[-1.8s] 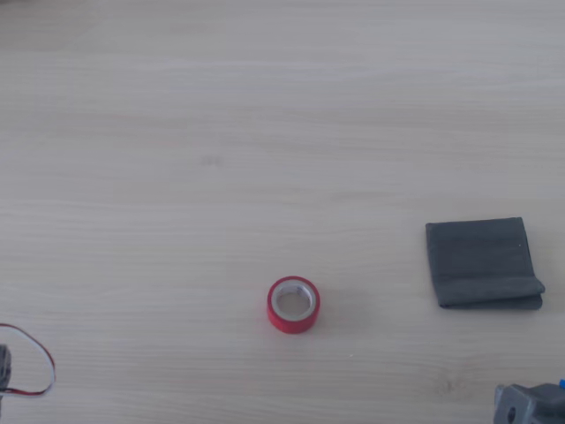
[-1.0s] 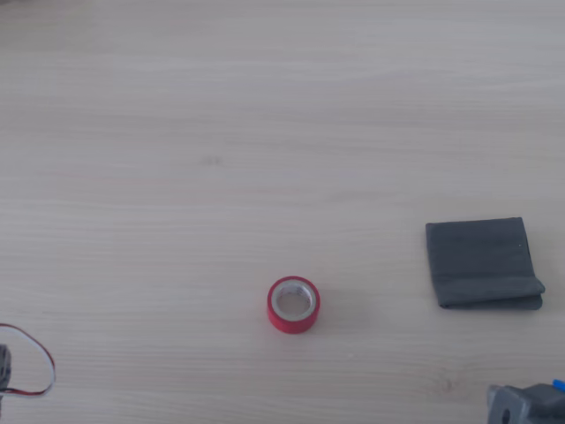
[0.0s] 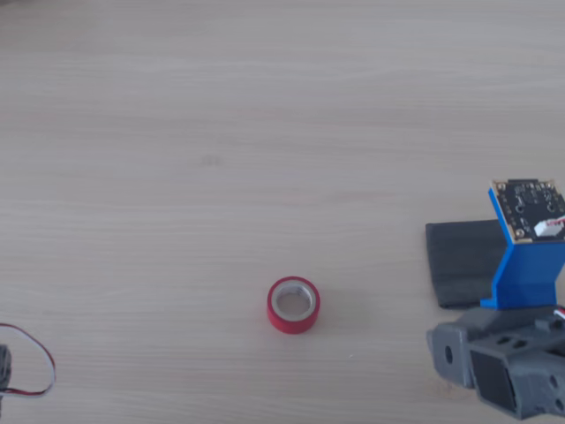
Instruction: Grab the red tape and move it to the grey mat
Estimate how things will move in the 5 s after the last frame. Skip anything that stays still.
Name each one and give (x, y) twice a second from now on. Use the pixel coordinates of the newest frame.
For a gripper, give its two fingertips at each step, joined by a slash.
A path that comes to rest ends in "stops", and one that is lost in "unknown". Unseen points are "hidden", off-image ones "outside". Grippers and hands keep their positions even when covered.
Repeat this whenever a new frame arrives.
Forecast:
grey robot gripper: (427, 337)/(430, 331) (394, 288)/(396, 283) (354, 273)/(357, 267) (314, 259)/(317, 251) (300, 261)/(304, 249) (302, 275)/(310, 260) (302, 277)/(311, 262) (283, 271)/(291, 256) (270, 284)/(279, 268) (272, 298)/(282, 281) (276, 297)/(286, 280)

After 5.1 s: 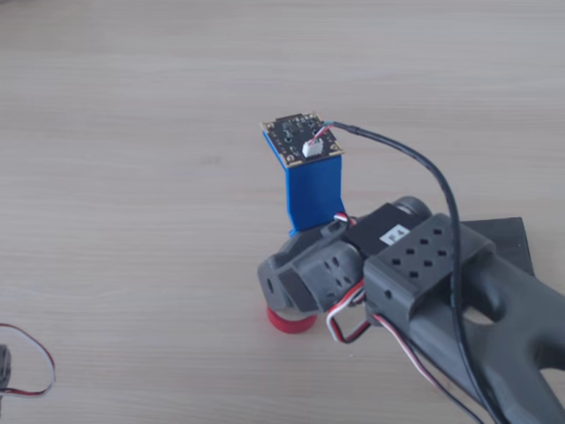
red tape roll: (293, 305) (293, 305) (295, 306) (293, 301) (289, 289) (304, 261) (356, 228) (424, 206) (478, 218) (500, 224) (491, 224)
grey robot gripper: (276, 296)/(286, 279) (286, 291)/(299, 272) (300, 301)/(311, 284) (299, 296)/(305, 285) (293, 282)/(297, 274) (308, 253)/(312, 245) (365, 222)/(367, 213) (434, 201)/(436, 191) (486, 208)/(488, 200) (507, 212)/(508, 204) (498, 213)/(499, 205)

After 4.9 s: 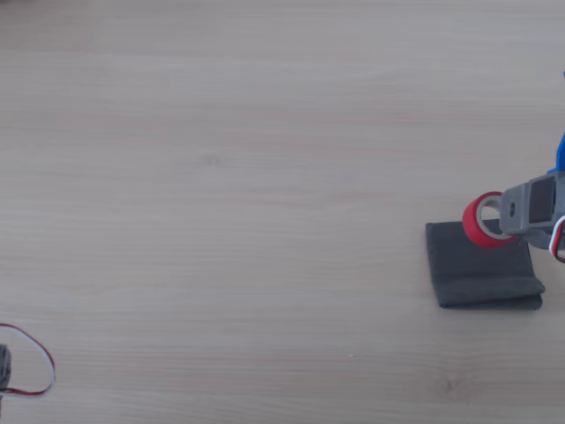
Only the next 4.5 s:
red tape roll: (492, 220) (490, 241) (490, 250) stops
grey robot gripper: (498, 208)/(499, 201) (496, 233)/(498, 224) (493, 247)/(497, 229) (484, 200)/(488, 185) (480, 173)/(483, 161) (491, 223)/(497, 217) (493, 268)/(499, 263) (495, 313)/(501, 309) (493, 368)/(498, 364) (494, 390)/(498, 386)

